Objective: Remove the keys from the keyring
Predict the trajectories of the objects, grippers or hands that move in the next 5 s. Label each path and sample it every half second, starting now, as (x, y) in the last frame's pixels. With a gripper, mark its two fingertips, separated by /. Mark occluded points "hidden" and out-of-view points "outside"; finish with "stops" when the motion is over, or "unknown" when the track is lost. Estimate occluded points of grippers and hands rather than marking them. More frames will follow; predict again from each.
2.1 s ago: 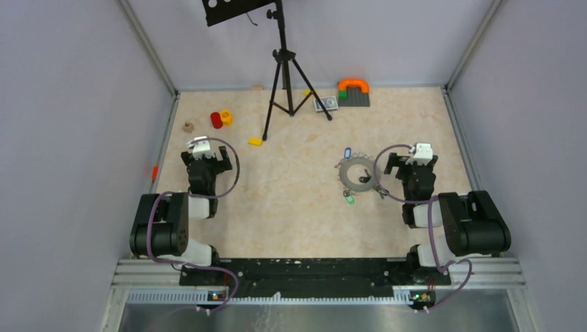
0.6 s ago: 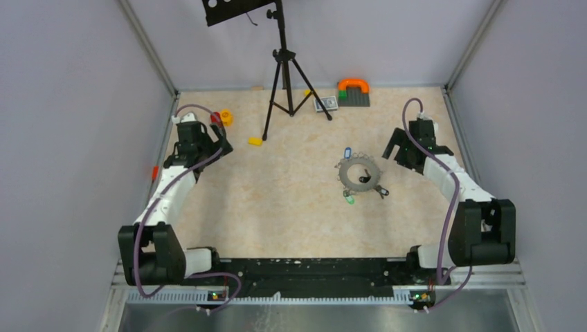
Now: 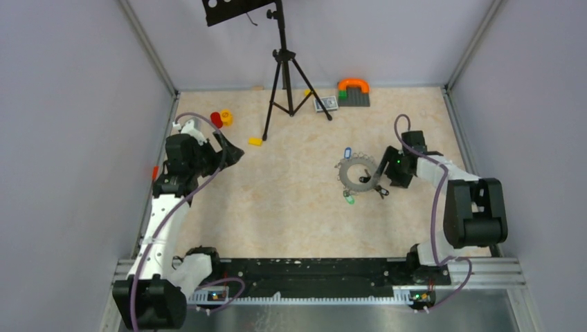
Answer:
large perforated metal keyring disc: (359, 173) (359, 173) (353, 174) (353, 178) (352, 173) (337, 173) (323, 179) (323, 183) (325, 186) stops
key with blue tag: (347, 154) (347, 154) (344, 153) (340, 157) (332, 161) (313, 177) (298, 193) (300, 197) (301, 199) (302, 205) (299, 214)
key with green tag: (349, 198) (349, 198) (349, 199) (351, 201) (352, 201) (336, 202) (322, 210) (327, 218) (333, 218) (337, 211) (336, 213)
key with black tag: (382, 192) (382, 192) (379, 192) (376, 192) (366, 193) (349, 193) (339, 196) (340, 196) (338, 184) (339, 186) (344, 195)
robot's left gripper: (221, 161)/(242, 152) (227, 164)/(246, 155) (234, 163)/(251, 155) (235, 164)/(252, 156) (251, 159)/(266, 157) (267, 153)/(282, 161) (283, 163)/(292, 181) (289, 167)/(299, 183) (307, 171)/(313, 186) (318, 180)/(319, 183) (319, 185)/(319, 186)
robot's right gripper: (376, 176)/(391, 184) (376, 172)/(383, 179) (371, 175)/(374, 178) (372, 180)/(372, 180) (371, 171)/(371, 171) (358, 162)/(358, 162) (337, 162)/(337, 162) (337, 166)/(337, 166) stops

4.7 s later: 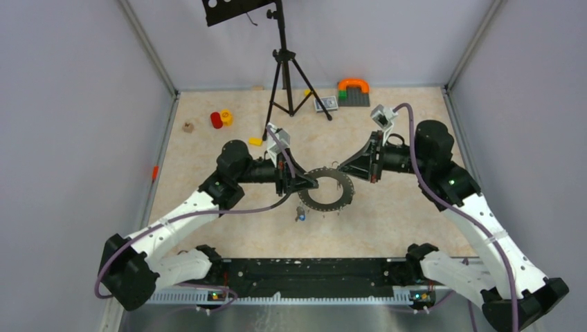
large perforated metal keyring disc: (326, 190) (323, 191) (316, 181) (306, 167) (287, 159) (272, 150) (260, 133) (255, 119) (256, 117) (253, 120) (250, 121)
key with blue tag: (301, 215) (298, 213) (292, 203) (283, 192) (268, 188) (256, 185) (250, 178) (250, 172) (252, 172) (250, 174) (247, 174)
key with green tag: (338, 210) (334, 215) (330, 206) (326, 193) (318, 188) (309, 182) (300, 164) (297, 144) (298, 138) (295, 139) (293, 140)
key with black tag: (339, 187) (346, 198) (343, 192) (335, 176) (307, 156) (285, 142) (269, 123) (261, 106) (262, 105) (260, 108) (256, 108)
robot's left gripper: (319, 184)/(319, 185) (317, 185)/(317, 186) (309, 178)/(309, 179) (297, 160)/(298, 162) (277, 155)/(277, 156) (256, 144)/(256, 146) (248, 135)/(249, 137) (242, 118)/(242, 120) (242, 119)/(243, 120) (241, 121)/(242, 123) (238, 123)/(239, 124)
robot's right gripper: (337, 169)/(337, 169) (337, 172)/(341, 164) (345, 177)/(352, 159) (357, 176)/(363, 155) (364, 171)/(369, 153) (371, 168)/(375, 153) (366, 169)/(367, 156) (287, 202)/(287, 190) (272, 183)/(275, 170) (261, 182)/(266, 163) (250, 185)/(258, 160)

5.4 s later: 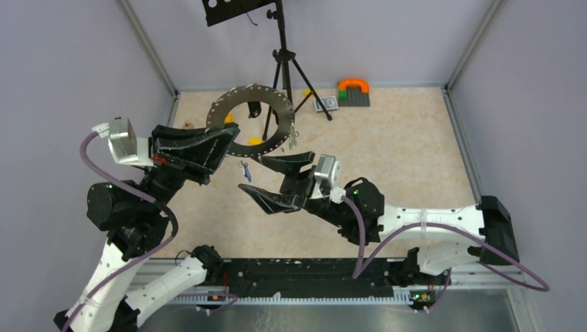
large perforated metal keyring disc: (250, 121) (250, 121) (251, 121) (252, 121) (252, 121) (258, 118) (275, 195) (322, 176) (324, 187) (322, 191) (326, 186)
key with green tag: (293, 140) (294, 146) (296, 146) (296, 145) (294, 145) (295, 135) (262, 243) (335, 209) hidden hidden hidden
key with black tag: (254, 109) (257, 108) (257, 109) (256, 111) (256, 111) (259, 106) (256, 233) hidden (315, 207) hidden hidden
robot's left gripper: (238, 123)/(239, 124) (238, 123)/(239, 124) (239, 123)/(240, 124) (240, 123)/(240, 124) (239, 123)/(240, 124) (247, 121)/(248, 122) (250, 122)/(257, 126) (246, 133)/(257, 137) (249, 149)/(268, 153) (248, 155)/(269, 163) (249, 159)/(271, 172)
robot's right gripper: (242, 184)/(252, 159) (235, 179)/(244, 160) (238, 172)/(245, 159) (241, 167)/(246, 158) (243, 163)/(243, 163) (253, 162)/(253, 162) (274, 170)/(274, 170) (324, 170)/(324, 170) (333, 177)/(333, 177) (326, 181)/(326, 181) (328, 180)/(328, 180)

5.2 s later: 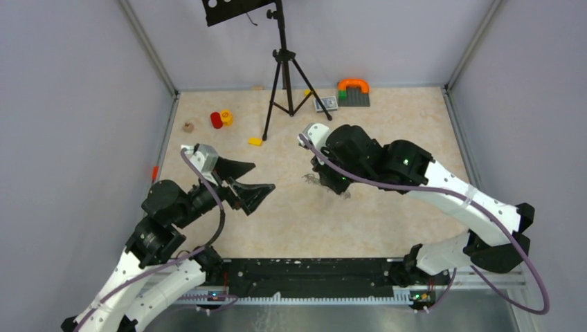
large perforated metal keyring disc: (328, 183) (308, 205) (299, 212) (298, 213) (300, 212) (306, 212) (311, 214) (310, 214) (307, 212) (303, 214) (299, 216)
key with green tag: hidden (306, 201) (314, 226) (304, 229) (301, 226) (309, 219) (313, 230) (313, 233) (303, 227) (288, 227) (274, 232)
key with black tag: hidden (305, 229) (296, 237) (286, 235) (288, 230) (305, 226) (318, 220) (320, 235) (312, 237) (306, 236) (301, 238)
robot's left gripper: (257, 164)/(275, 183) (270, 178)/(279, 208) (278, 180)/(284, 210) (285, 187)/(291, 212) (296, 194)/(299, 215) (285, 184)/(293, 209) (285, 171)/(293, 206) (298, 172)/(300, 208) (305, 181)/(303, 219) (309, 183)/(307, 218) (311, 191)/(309, 211)
robot's right gripper: (322, 181)/(322, 181) (313, 193)/(313, 193) (304, 194)/(304, 194) (304, 195)/(304, 195) (305, 193)/(305, 193) (307, 195)/(307, 195) (308, 200)/(308, 200) stops

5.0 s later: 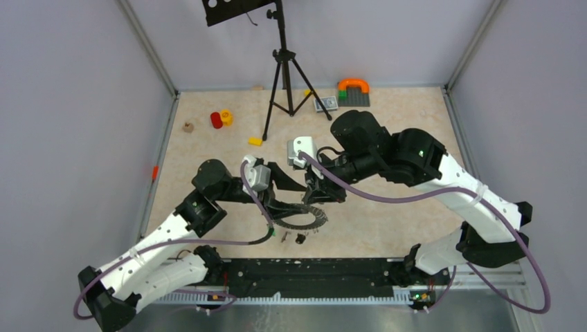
large perforated metal keyring disc: (299, 216) (304, 216) (306, 212) (305, 211) (304, 212) (306, 214) (308, 215) (299, 203) (287, 189) (265, 164) (258, 153)
key with green tag: (273, 232) (275, 226) (284, 219) (280, 219) (275, 221) (277, 220) (280, 219) hidden hidden hidden (233, 166)
key with black tag: (301, 238) (309, 236) (312, 228) (309, 226) (309, 228) (313, 226) (317, 224) hidden hidden (271, 158) (249, 144)
robot's left gripper: (311, 192)/(309, 211) (311, 199)/(310, 206) (311, 196)/(310, 207) (312, 193)/(310, 209) (312, 198)/(311, 207) (312, 199)/(312, 204) (312, 202)/(312, 202) (301, 197)/(301, 197) (285, 186)/(285, 186) (277, 173)/(277, 173) (273, 165)/(273, 165)
robot's right gripper: (305, 202)/(305, 202) (303, 201)/(303, 201) (306, 201)/(306, 201) (305, 200)/(305, 200) (304, 198)/(304, 198) (305, 198)/(305, 198) (309, 197)/(309, 197) (307, 197)/(307, 197) (293, 189)/(293, 189) (286, 184)/(286, 184) (283, 181)/(283, 181)

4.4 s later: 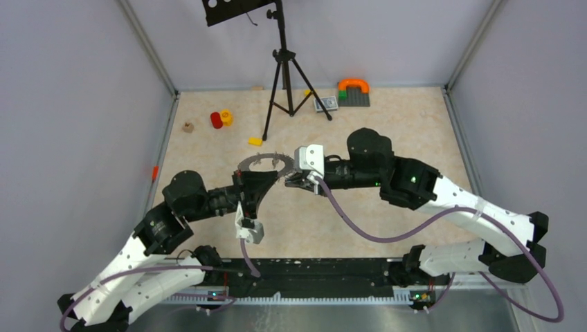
large perforated metal keyring disc: (266, 166) (259, 153) (255, 150) (257, 156) (259, 160) (259, 161) (259, 163) (259, 166) (258, 162) (254, 157) (253, 155)
key with blue tag: hidden hidden hidden hidden (266, 194) (252, 203) (253, 204) (255, 205) (260, 197) (258, 190) hidden
key with black tag: (274, 160) (250, 144) (246, 144) (252, 151) (255, 155) (255, 154) (257, 157) (260, 161) (257, 157) (253, 154) (252, 152)
robot's left gripper: (278, 174)/(278, 174) (274, 166)/(274, 166) (271, 162)/(271, 162) (272, 173)/(272, 173) (266, 174)/(266, 174) (266, 176)/(266, 176) (270, 185)/(270, 185) (269, 184)/(269, 184) (264, 177)/(264, 177) (261, 172)/(261, 172) (263, 167)/(263, 167)
robot's right gripper: (286, 184)/(286, 184) (284, 181)/(284, 181) (283, 177)/(283, 177) (282, 183)/(282, 183) (301, 187)/(301, 180) (295, 186)/(295, 172) (284, 184)/(284, 167) (277, 190)/(277, 180) (275, 191)/(274, 184) (262, 197)/(262, 181) (248, 191)/(252, 176)

